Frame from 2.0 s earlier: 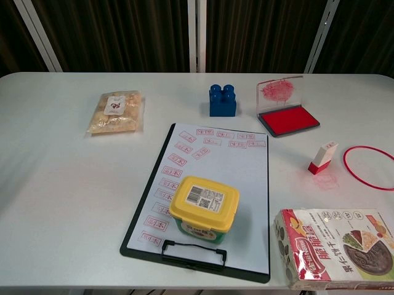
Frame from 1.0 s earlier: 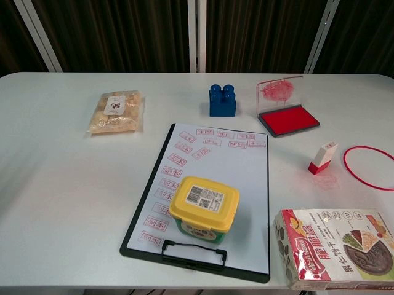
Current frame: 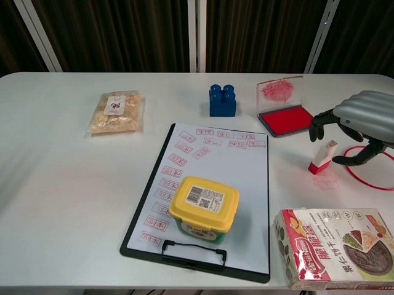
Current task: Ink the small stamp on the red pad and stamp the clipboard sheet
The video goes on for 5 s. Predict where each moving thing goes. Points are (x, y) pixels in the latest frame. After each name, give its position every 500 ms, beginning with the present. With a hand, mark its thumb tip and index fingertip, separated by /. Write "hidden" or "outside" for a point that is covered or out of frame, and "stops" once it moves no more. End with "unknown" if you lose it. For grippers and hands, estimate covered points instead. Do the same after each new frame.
small white and red stamp: (323, 158) (323, 158) (322, 153) (318, 129) (306, 100) (293, 109) (291, 111) (287, 105) (263, 101) (239, 132) (214, 143)
grey and black robot hand: (334, 159)/(313, 140) (329, 156)/(315, 144) (326, 152)/(317, 144) (322, 128)/(314, 119) (307, 97)/(301, 90) (293, 107)/(287, 101) (290, 110)/(284, 104) (286, 104)/(280, 98) (263, 100)/(255, 92) (239, 132)/(230, 125) (214, 145)/(206, 139)

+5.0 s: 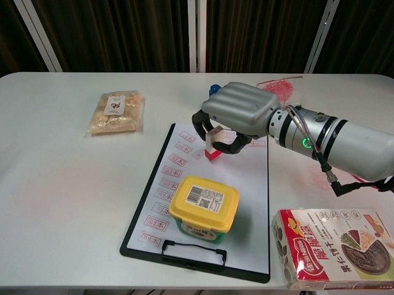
small white and red stamp: (214, 143) (211, 147) (211, 148) (211, 149) (211, 149) (211, 149) (213, 150) (243, 120) (297, 115) (333, 154) (333, 168)
grey and black robot hand: (214, 145)/(206, 139) (210, 149)/(201, 143) (210, 149)/(201, 143) (210, 151)/(201, 144) (209, 151)/(201, 145) (210, 152)/(203, 147) (212, 152)/(204, 148) (244, 122)/(235, 115) (299, 116)/(290, 109) (336, 156)/(326, 149) (336, 170)/(326, 163)

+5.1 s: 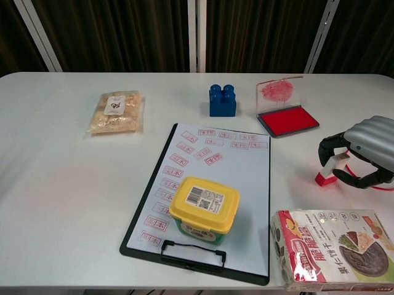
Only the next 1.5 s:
grey and black robot hand: (334, 171)/(324, 165) (337, 183)/(315, 161) (338, 183)/(311, 155) (384, 148)/(356, 97)

